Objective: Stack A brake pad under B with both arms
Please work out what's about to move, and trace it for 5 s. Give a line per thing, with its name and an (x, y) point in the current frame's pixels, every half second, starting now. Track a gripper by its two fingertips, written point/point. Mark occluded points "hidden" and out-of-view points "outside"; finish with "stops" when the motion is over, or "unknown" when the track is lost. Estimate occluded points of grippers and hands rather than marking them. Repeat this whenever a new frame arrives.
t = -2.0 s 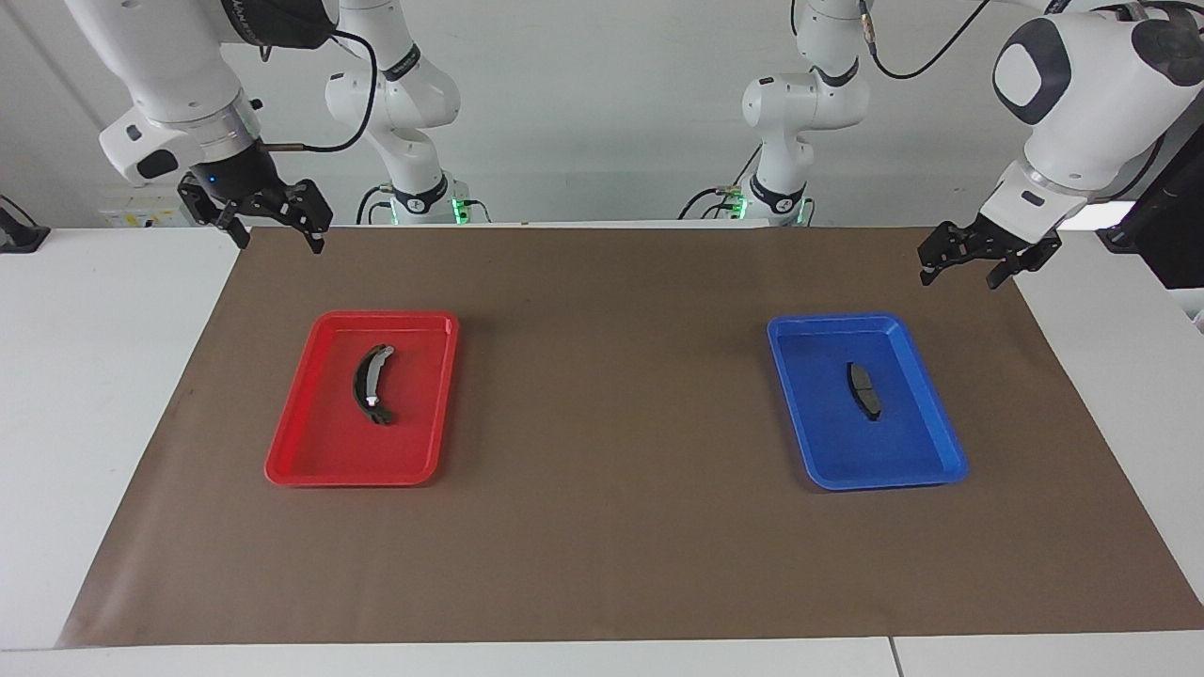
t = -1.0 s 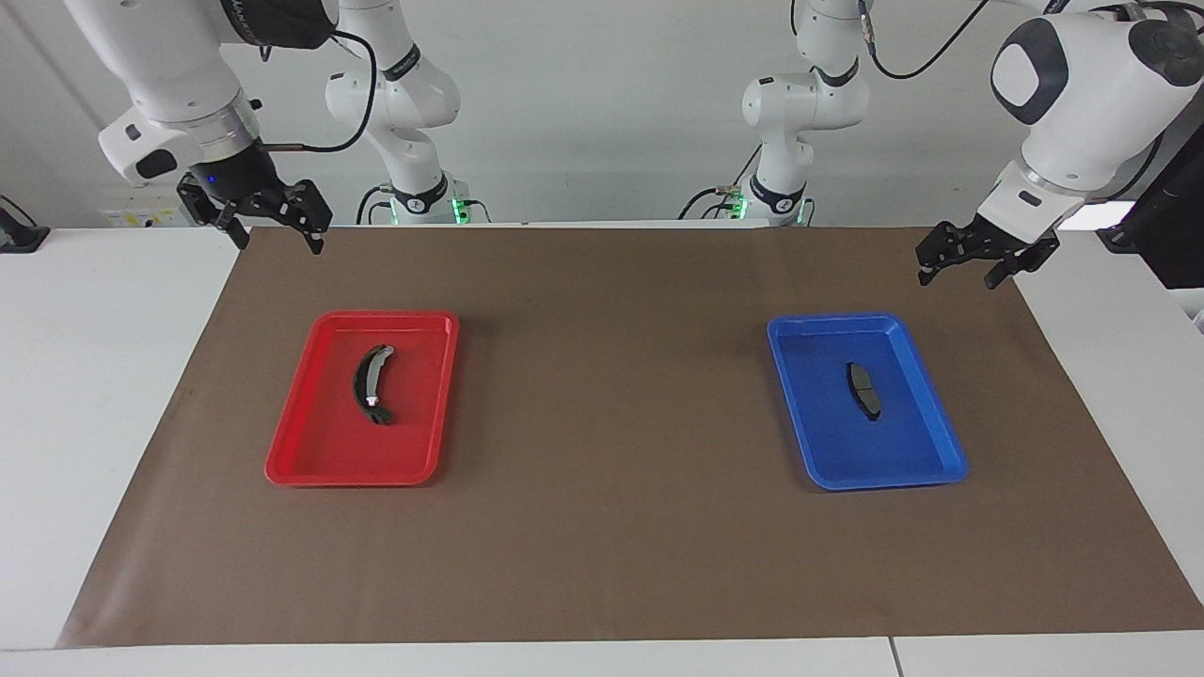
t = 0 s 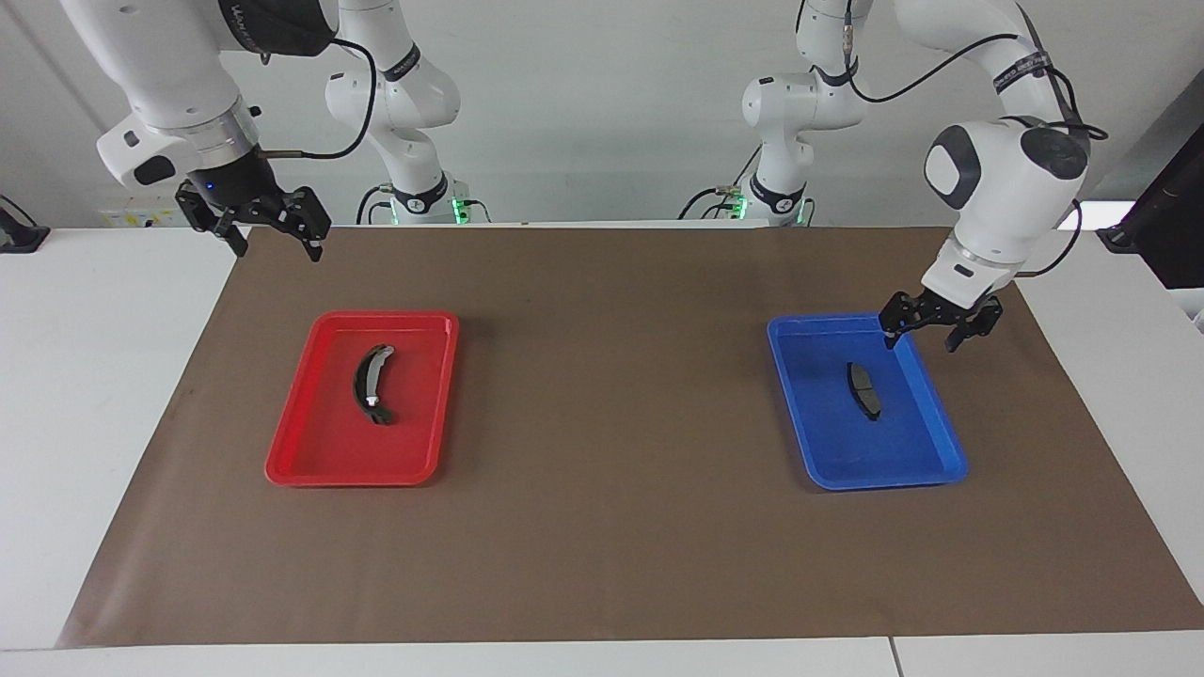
curved brake shoe: (374, 384) (374, 384) (374, 384) (374, 384) (374, 384) (373, 384) (366, 380) (368, 375) (427, 367) (535, 367) (611, 387)
small dark brake pad: (864, 389) (864, 389) (864, 389) (864, 389) (858, 380) (760, 385) (663, 395) (639, 402) stops
robot's left gripper: (896, 344)/(953, 346) (864, 382)/(916, 384) (853, 387)/(885, 389) (856, 383)/(876, 384) (852, 372)/(873, 373) (750, 378)/(770, 378) (649, 391)/(669, 391) (625, 395)/(654, 396) (709, 373)/(762, 373) (862, 334)/(920, 333) (914, 286)/(975, 286)
robot's right gripper: (243, 250)/(312, 256) (248, 273)/(317, 276) (311, 353)/(370, 350) (340, 384)/(393, 378) (339, 389)/(390, 384) (352, 392)/(381, 389) (350, 389)/(374, 387) (352, 379)/(377, 377) (405, 369)/(431, 367) (526, 366)/(551, 366) (592, 387)/(616, 388)

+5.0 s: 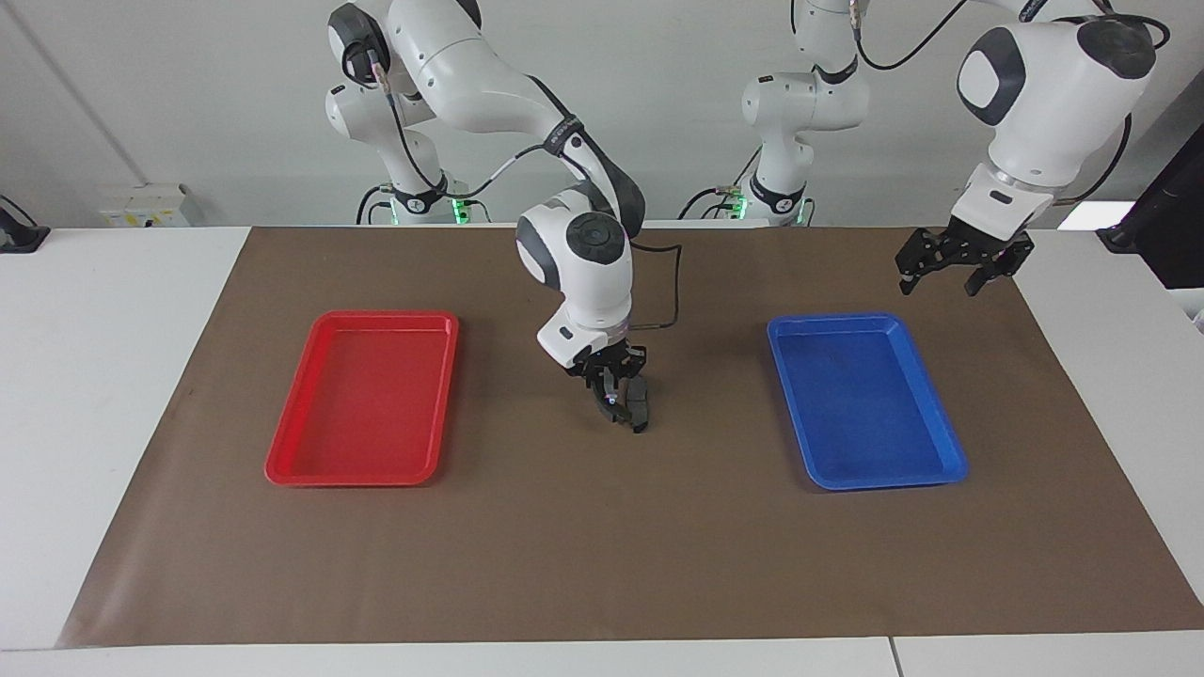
curved brake shoe: (609, 387) (627, 389) (632, 393) stops
robot's left gripper: (912, 288)/(973, 289) (926, 266)/(988, 266) stops
robot's right gripper: (590, 386)/(613, 387) (608, 391)/(631, 391) (614, 396)/(636, 396) (612, 400)/(634, 400) (611, 401)/(636, 401) (588, 396)/(640, 398) (447, 381)/(506, 393) (321, 327)/(386, 340) (263, 255)/(329, 268) (229, 245)/(295, 255) (235, 246)/(301, 255)

